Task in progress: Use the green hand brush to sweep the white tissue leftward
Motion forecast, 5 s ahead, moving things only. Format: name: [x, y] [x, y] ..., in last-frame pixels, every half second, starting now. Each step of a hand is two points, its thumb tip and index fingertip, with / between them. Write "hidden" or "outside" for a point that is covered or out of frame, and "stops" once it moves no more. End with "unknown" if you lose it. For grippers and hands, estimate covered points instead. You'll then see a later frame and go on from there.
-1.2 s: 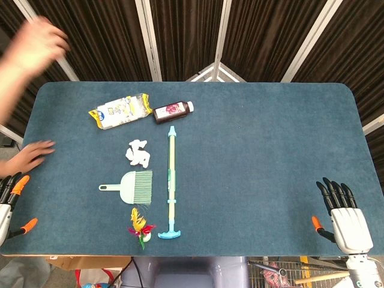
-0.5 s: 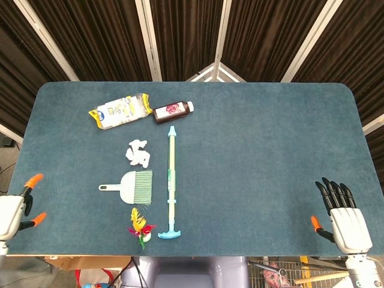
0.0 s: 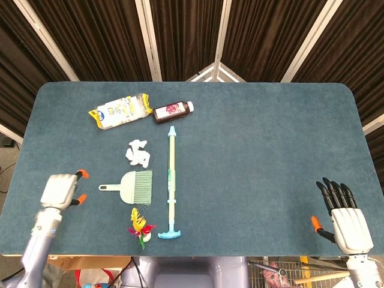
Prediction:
green hand brush: [130, 187] [130, 187] [129, 188] [134, 169] [140, 156] [120, 147] [94, 139] [109, 145] [76, 150] [86, 160] [108, 201]
large crumpled white tissue: [138, 152] [138, 152] [138, 152] [138, 152] [138, 152] [124, 149] [100, 147] [98, 148] [92, 145] [86, 146] [86, 146]
small white tissue wad: [136, 160] [136, 160] [136, 160] hidden hidden [120, 162] [94, 166] [92, 168] [85, 170] [80, 171] [80, 171]
left robot hand: [85, 196]/[88, 176] [110, 194]/[112, 180] [112, 191]/[112, 184] [113, 171]/[114, 162] [122, 154]/[124, 145] [105, 143]/[108, 135] [79, 138]/[80, 130] [93, 143]/[95, 135] [58, 151]/[58, 143] [63, 162]/[63, 152] [83, 203]/[88, 182]

